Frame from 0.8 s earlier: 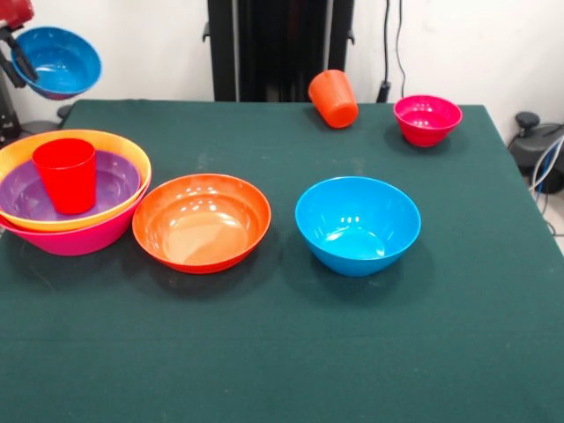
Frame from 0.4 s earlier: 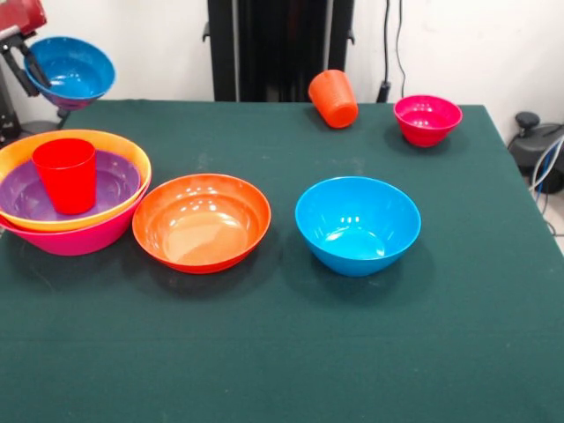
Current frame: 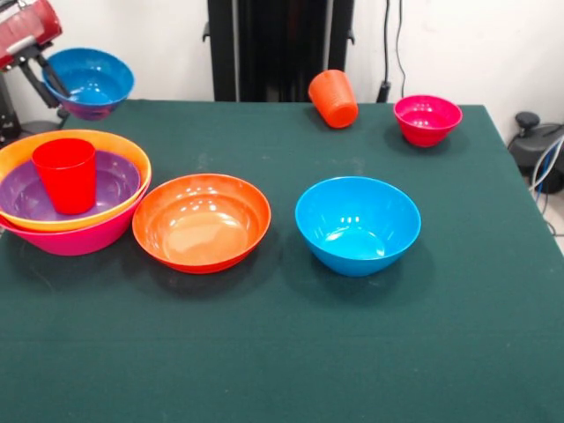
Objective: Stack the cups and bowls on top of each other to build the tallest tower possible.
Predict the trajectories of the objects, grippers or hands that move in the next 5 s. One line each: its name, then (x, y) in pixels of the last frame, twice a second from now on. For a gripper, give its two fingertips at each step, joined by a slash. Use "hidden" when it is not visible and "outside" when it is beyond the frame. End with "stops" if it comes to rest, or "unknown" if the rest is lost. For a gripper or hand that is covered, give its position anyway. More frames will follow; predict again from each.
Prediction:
small blue bowl: (88, 83) (123, 88) (137, 98) (125, 105) (109, 108) (92, 115) (75, 122) (62, 127) (50, 131) (41, 131) (28, 126)
gripper: (67, 101)/(67, 101) (105, 108)/(105, 108) (122, 121)/(122, 121) (115, 129)/(115, 129) (98, 131)/(98, 131) (81, 137)/(81, 137) (65, 144)/(65, 144) (45, 150)/(45, 150) (34, 153)/(34, 153) (27, 152)/(27, 152) (14, 146)/(14, 146)

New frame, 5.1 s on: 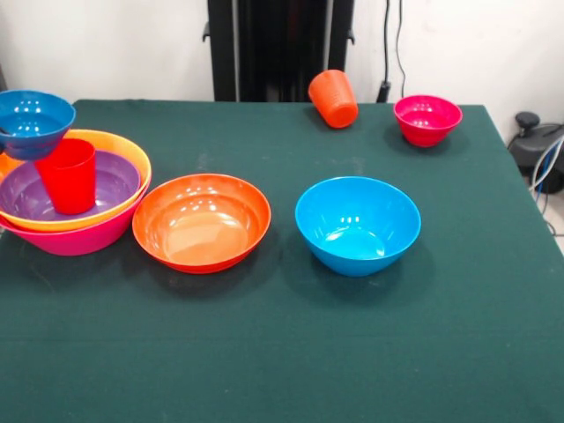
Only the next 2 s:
small blue bowl: (26, 124) (26, 119) (38, 115) (65, 116) (76, 117)
red cup: (66, 175) (66, 175) (65, 175) (73, 170) (84, 168)
gripper: (9, 143)/(9, 143) (13, 139)/(13, 139) (34, 136)/(34, 136) (58, 139)/(58, 139) (69, 143)/(69, 143)

